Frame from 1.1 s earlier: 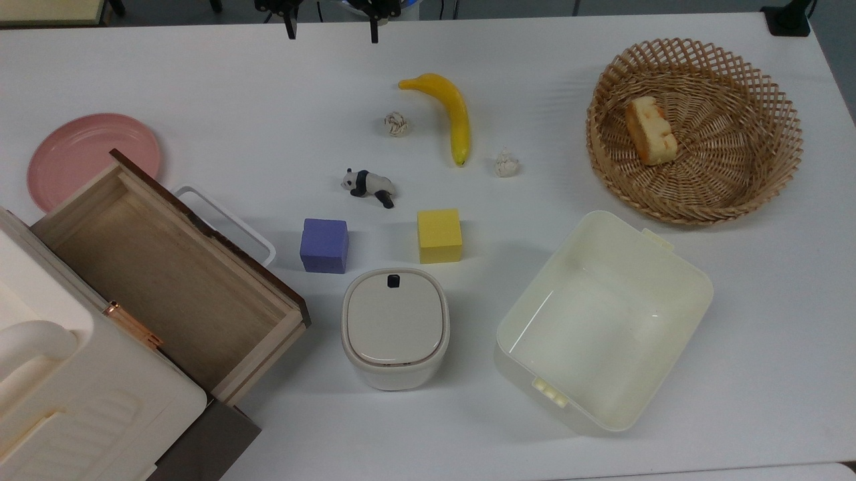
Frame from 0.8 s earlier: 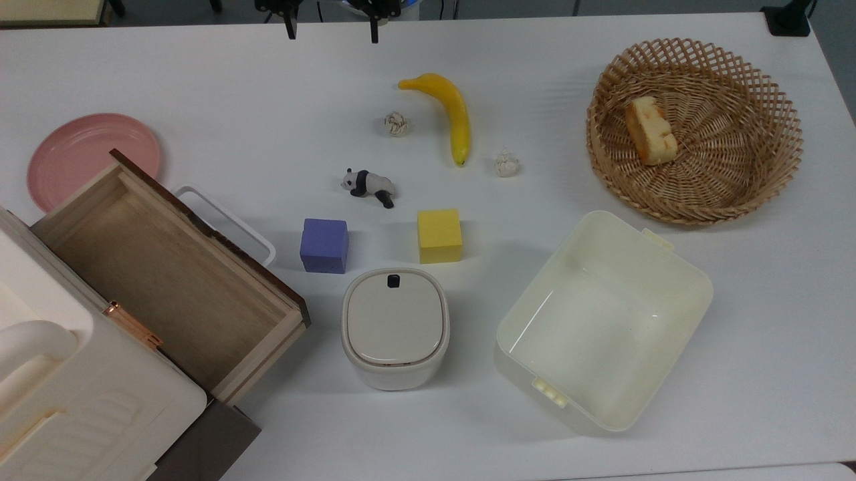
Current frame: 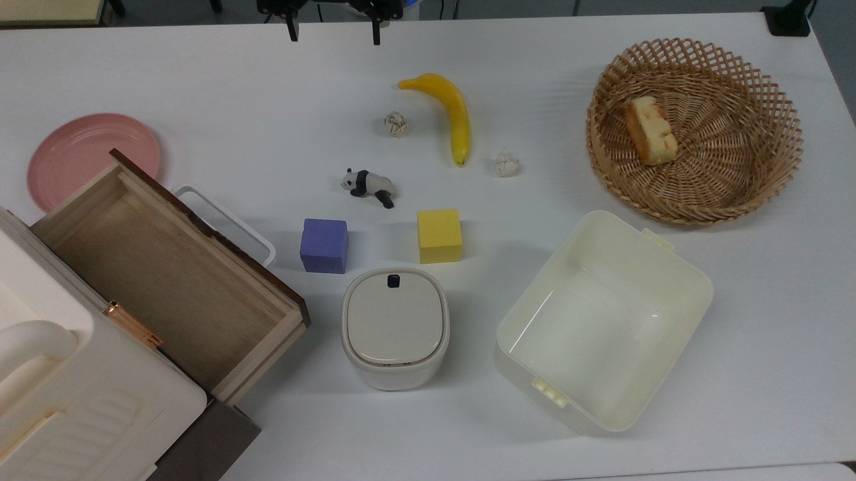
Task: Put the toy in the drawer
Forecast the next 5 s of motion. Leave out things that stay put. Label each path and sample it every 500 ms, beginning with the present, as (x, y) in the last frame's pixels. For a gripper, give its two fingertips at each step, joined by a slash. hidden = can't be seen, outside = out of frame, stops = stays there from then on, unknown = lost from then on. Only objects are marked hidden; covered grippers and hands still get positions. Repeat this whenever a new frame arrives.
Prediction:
panda toy: (369, 186) (369, 186) (369, 186) (369, 186) (369, 186) (369, 186) (369, 186) (365, 188) (341, 201) (278, 214) (214, 243)
gripper: (299, 36)/(373, 40) (299, 36)/(373, 40) (300, 37)/(373, 41) (300, 48)/(373, 46) (298, 79)/(365, 69) (318, 150)/(373, 134) (344, 190)/(387, 170) (362, 191)/(381, 181) (343, 207)/(367, 198) (271, 207)/(300, 202) (197, 240)/(229, 238)

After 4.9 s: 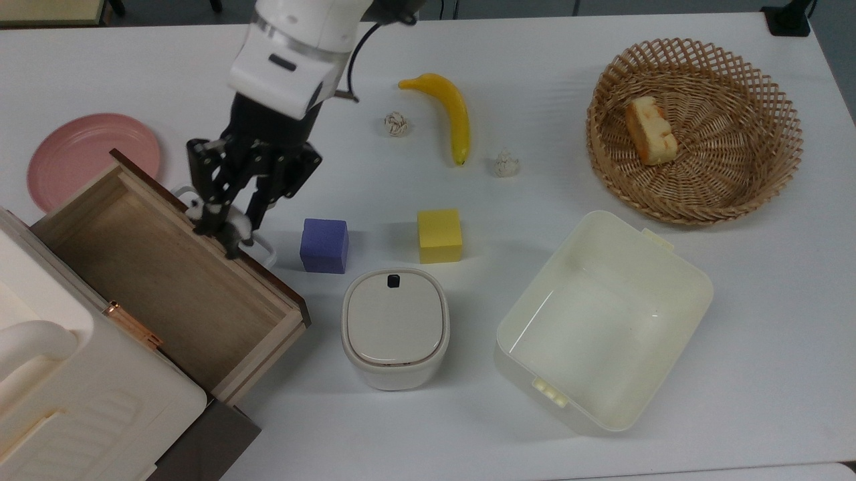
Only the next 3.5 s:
panda toy: (219, 224) (200, 287) (193, 313) stops
gripper: (217, 225)/(249, 222) (173, 249)/(222, 245) (161, 240)/(236, 237) (237, 206)/(311, 206) (309, 120)/(381, 116) (315, 59)/(389, 65) (303, 51)/(377, 58) (302, 57)/(376, 64)

